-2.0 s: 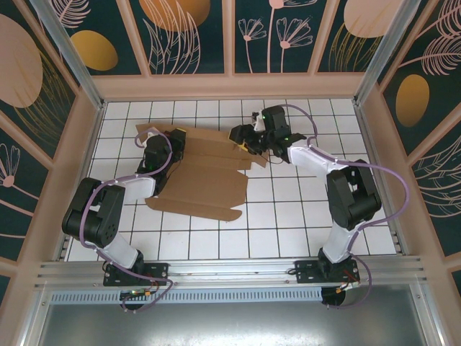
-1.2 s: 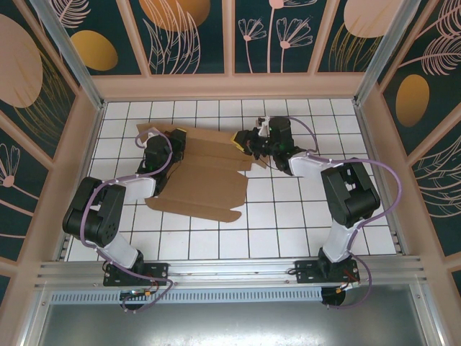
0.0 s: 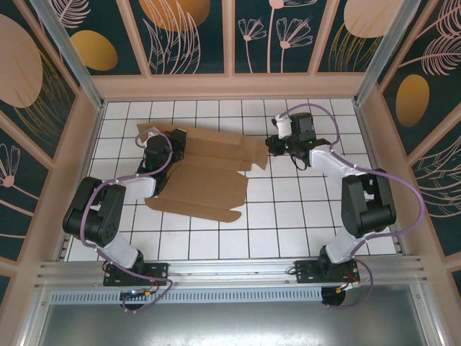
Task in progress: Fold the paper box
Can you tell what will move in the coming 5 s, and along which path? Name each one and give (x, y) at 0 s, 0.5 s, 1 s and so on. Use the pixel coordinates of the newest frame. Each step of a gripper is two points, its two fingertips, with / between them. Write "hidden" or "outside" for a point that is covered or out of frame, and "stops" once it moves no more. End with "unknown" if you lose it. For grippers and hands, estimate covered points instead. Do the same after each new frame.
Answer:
robot's right gripper: (267, 142)/(271, 141) (251, 158)/(255, 154) (248, 157)/(252, 152) (248, 154)/(252, 149) (239, 158)/(241, 154) (228, 161)/(230, 157) (239, 147)/(243, 141) (248, 162)/(255, 151) (235, 160)/(241, 150) (231, 154)/(240, 145) (231, 149)/(240, 141)

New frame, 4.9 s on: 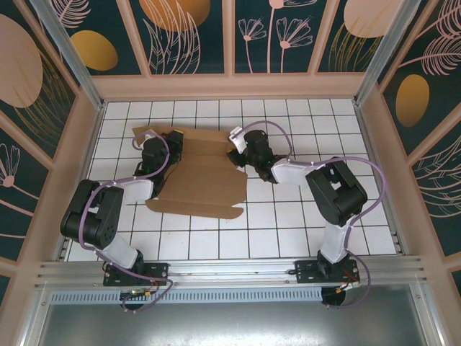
brown cardboard box: (196, 172) (197, 170) (199, 168) (200, 167) (200, 167) (200, 167) (203, 172) (203, 176) (207, 176) (220, 178) (229, 178)
robot's left gripper: (182, 133)/(182, 133) (182, 133)/(182, 133) (182, 132)/(182, 132) (181, 133)/(181, 133) (183, 133)/(183, 133) (184, 133)/(184, 133) (186, 138)/(186, 137) (184, 142)/(184, 141) (188, 145)/(187, 140) (190, 156)/(195, 147) (168, 126)/(185, 118)
robot's right gripper: (230, 150)/(241, 142) (232, 142)/(240, 138) (236, 137)/(239, 136) (236, 135)/(238, 135) (234, 139)/(245, 137) (244, 147)/(263, 143) (244, 149)/(260, 142) (236, 143)/(249, 138) (242, 140)/(248, 138) (264, 148)/(269, 147) (269, 155)/(274, 154)

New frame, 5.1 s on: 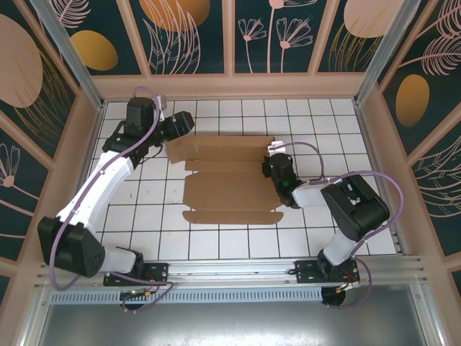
robot's left gripper: (173, 127)/(189, 119) (178, 130)/(195, 124) (188, 139)/(200, 134) (199, 146)/(207, 141) (206, 141)/(208, 140) (204, 144)/(207, 140) (181, 150)/(186, 147) (177, 163)/(182, 161) (178, 163)/(185, 159) (177, 170)/(186, 165) (179, 181)/(187, 175)

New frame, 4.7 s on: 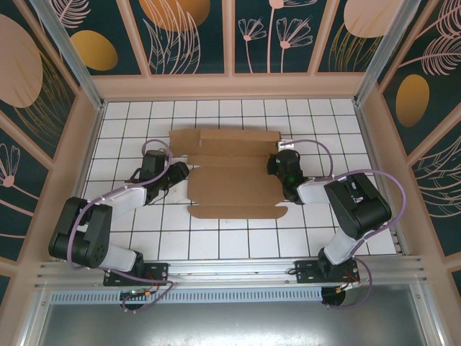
robot's left gripper: (176, 174)/(185, 168) (181, 170)/(190, 165) (184, 164)/(193, 160) (183, 163)/(191, 157) (187, 157)/(194, 152) (189, 155)/(196, 150) (198, 153)/(203, 149) (201, 157)/(207, 152) (201, 157)/(209, 153) stops

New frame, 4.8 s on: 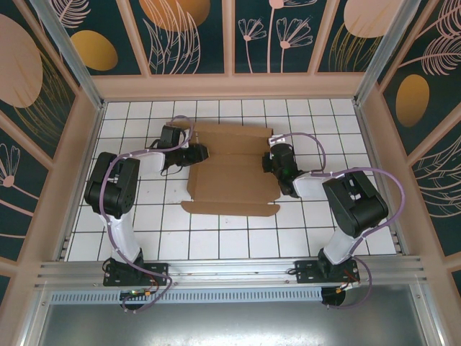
robot's left gripper: (198, 157)/(207, 154) (197, 157)/(207, 154) (194, 156)/(204, 154) (195, 148)/(206, 147) (196, 155)/(205, 154) (190, 152)/(201, 150) (179, 159)/(190, 155) (180, 166)/(191, 161) (189, 158)/(198, 154) (196, 162)/(204, 157) (190, 158)/(199, 153)

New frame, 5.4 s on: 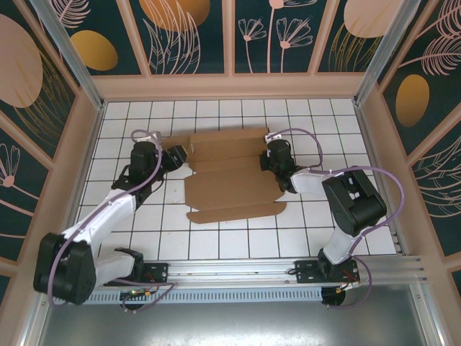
brown cardboard box: (228, 174) (228, 174) (229, 174) (229, 174) (230, 172) (230, 171) (231, 174) (230, 174) (231, 175) (234, 176) (238, 177)
robot's left gripper: (171, 154)/(181, 149) (154, 148)/(172, 146) (155, 147)/(172, 149) (166, 151)/(170, 152) (175, 147)/(179, 147) (176, 145)/(184, 143) (165, 145)/(182, 142) (132, 139)/(151, 131) (152, 147)/(165, 143) (173, 159)/(185, 155) (182, 162)/(195, 161)

